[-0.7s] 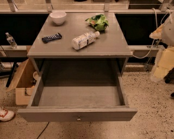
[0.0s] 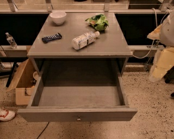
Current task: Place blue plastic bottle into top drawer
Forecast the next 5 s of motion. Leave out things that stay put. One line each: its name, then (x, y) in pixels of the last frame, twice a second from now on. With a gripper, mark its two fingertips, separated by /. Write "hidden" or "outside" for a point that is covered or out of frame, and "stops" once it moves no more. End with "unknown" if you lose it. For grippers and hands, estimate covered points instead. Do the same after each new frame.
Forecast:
clear plastic bottle with blue-white label: (85, 40) (85, 40) (85, 40) (85, 40) (85, 40) (85, 40) (85, 40) (85, 40) (87, 41) (89, 42) (91, 42)
robot gripper: (153, 80)/(148, 37) (136, 72)/(131, 32) (118, 63)/(114, 27) (111, 60)/(106, 26) (102, 54)/(92, 24) (94, 51)/(85, 23) (91, 52)/(83, 25) (90, 52)/(82, 29) (90, 50)/(85, 33) (91, 48)/(88, 36) (94, 48)/(90, 37)

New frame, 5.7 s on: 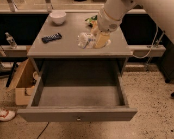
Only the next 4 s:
clear plastic bottle with blue-white label: (93, 41) (93, 48) (92, 61) (90, 71) (90, 72) (88, 81) (87, 85) (86, 88) (88, 89)
robot gripper: (97, 48)/(92, 36) (96, 55)/(92, 43) (93, 67)/(91, 56) (90, 77)/(89, 66) (90, 79)/(90, 68) (87, 86)/(88, 77) (85, 91)/(87, 81) (84, 93)/(86, 84) (85, 94)/(88, 85)

